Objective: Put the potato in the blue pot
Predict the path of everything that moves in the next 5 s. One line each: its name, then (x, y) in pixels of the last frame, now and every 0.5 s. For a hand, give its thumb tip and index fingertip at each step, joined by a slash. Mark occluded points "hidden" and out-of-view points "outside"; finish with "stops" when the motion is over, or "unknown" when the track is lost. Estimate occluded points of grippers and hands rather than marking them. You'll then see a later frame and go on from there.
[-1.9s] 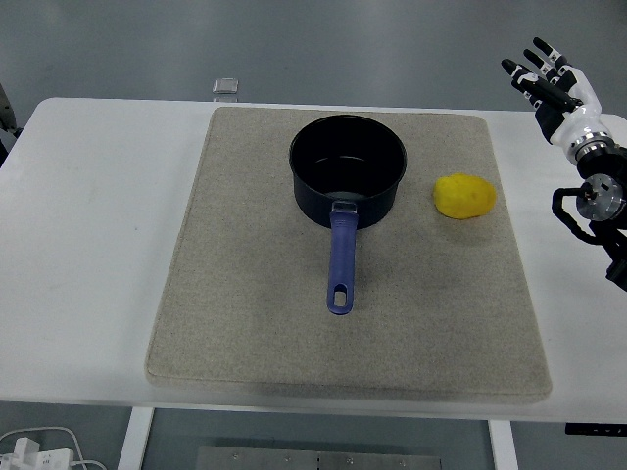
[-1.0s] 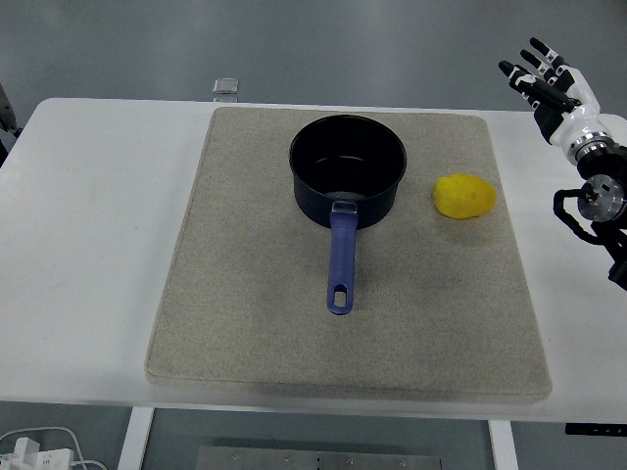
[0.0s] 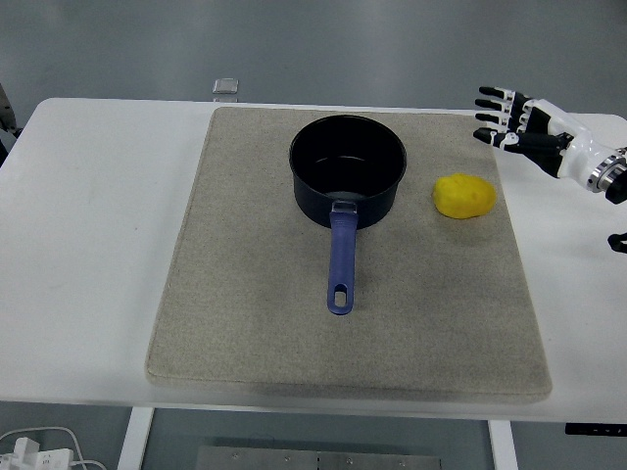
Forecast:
yellow potato: (464, 196) (464, 196) (464, 196) (464, 196) (464, 196) (464, 196) (464, 196) (464, 196) (458, 188) (449, 180) (446, 179)
black and white robot hand: (475, 134)/(481, 90) (469, 187)/(459, 126) (459, 210)/(444, 147) (452, 213)/(438, 151) (447, 216)/(435, 153) (454, 215)/(444, 153) (457, 223)/(448, 163) (458, 224)/(448, 164) (458, 212)/(451, 162) (455, 198)/(450, 154) (455, 195)/(450, 153)

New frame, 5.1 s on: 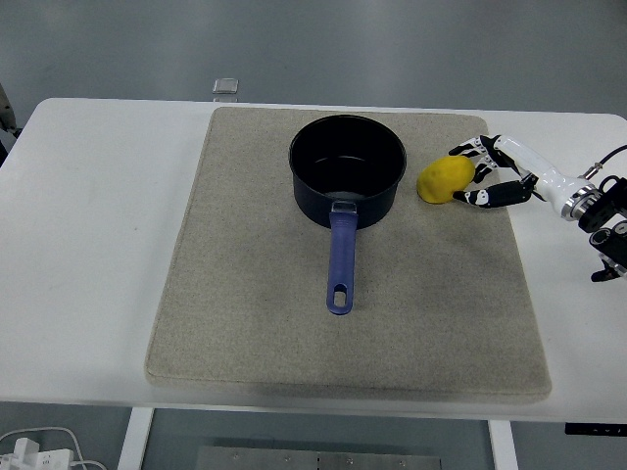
yellow potato: (446, 179) (441, 179) (445, 172) (442, 166) (452, 132) (441, 100) (383, 105) (346, 121) (334, 142) (329, 146) (328, 144)
black and white robot hand: (455, 195)/(450, 153) (450, 195)/(446, 152) (452, 187)/(450, 145) (450, 181)/(447, 139) (460, 148)/(459, 103) (450, 116)/(447, 68) (394, 121)/(386, 72) (358, 136)/(347, 88) (346, 156)/(335, 109) (340, 161)/(330, 114) (340, 159)/(329, 113)

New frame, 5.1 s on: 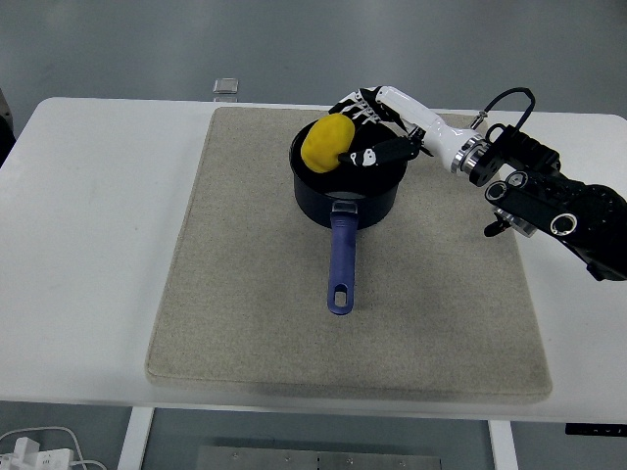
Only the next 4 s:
yellow potato: (328, 143) (341, 154) (363, 185) stops
black and white robot hand: (340, 158)/(329, 112) (342, 154)/(333, 100) (363, 142)/(362, 62) (415, 58)/(459, 0) (481, 17)/(526, 7) (488, 38)/(530, 32) (494, 47)/(535, 42) (495, 48)/(536, 43) (495, 40)/(536, 36)

